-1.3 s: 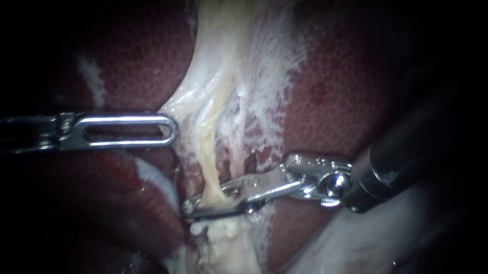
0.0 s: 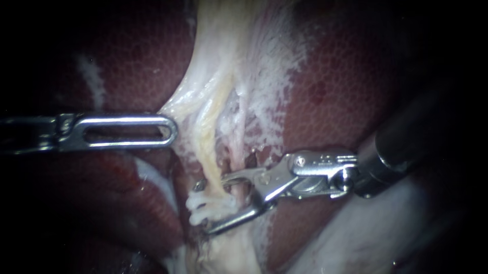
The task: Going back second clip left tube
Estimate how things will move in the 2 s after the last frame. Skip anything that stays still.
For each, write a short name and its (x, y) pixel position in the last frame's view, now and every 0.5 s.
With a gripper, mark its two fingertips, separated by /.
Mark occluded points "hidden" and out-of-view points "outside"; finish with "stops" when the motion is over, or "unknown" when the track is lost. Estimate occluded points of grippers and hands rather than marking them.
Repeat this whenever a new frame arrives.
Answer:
right gripper: (197, 186)/(207, 232) (219, 182)/(229, 228) (253, 162)/(265, 211) (276, 146)/(286, 196) (295, 132)/(304, 181)

